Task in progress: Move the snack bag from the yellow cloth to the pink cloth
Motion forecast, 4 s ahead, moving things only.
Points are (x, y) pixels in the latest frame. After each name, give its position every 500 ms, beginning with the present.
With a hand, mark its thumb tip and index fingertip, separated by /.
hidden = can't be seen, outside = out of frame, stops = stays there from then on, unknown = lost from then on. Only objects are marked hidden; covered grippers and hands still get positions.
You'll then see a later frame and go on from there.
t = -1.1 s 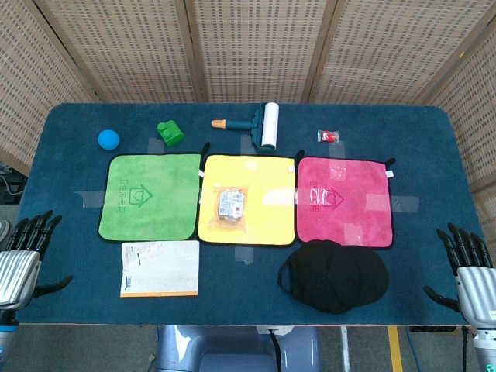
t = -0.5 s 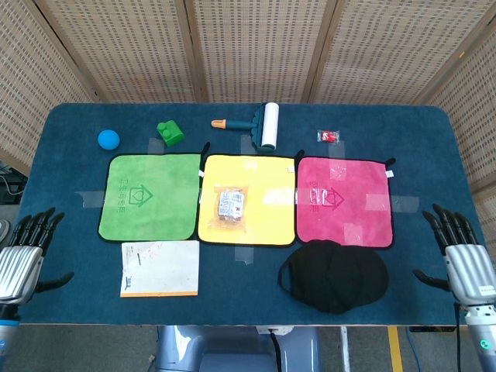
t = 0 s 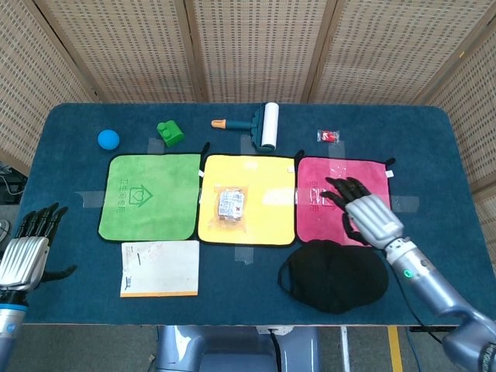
clear snack bag: (230, 207) (230, 207) (230, 207) (230, 207) (250, 203) (289, 200) (317, 200) (329, 202) (329, 202)
right robot hand: (344, 216)/(322, 194) (244, 222)/(222, 206) (218, 223)/(197, 207) (219, 222)/(205, 213) (240, 215)/(230, 205) (276, 213)/(269, 203) (303, 215)/(300, 203) (320, 213)/(314, 195) (336, 201)/(317, 167)

